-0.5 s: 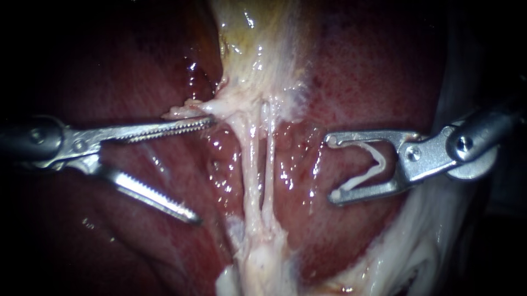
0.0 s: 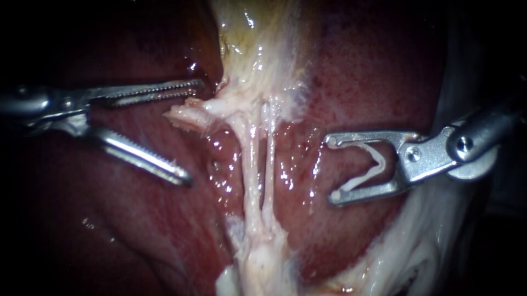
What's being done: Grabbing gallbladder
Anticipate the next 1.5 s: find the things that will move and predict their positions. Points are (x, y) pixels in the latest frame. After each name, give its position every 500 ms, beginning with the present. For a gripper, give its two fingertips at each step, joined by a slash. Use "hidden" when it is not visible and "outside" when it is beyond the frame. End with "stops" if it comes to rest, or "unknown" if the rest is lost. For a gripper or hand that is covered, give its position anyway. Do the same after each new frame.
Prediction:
left gripper: (204, 85)/(189, 182) (215, 84)/(199, 164) (218, 106)/(214, 127) (201, 91)/(199, 101)

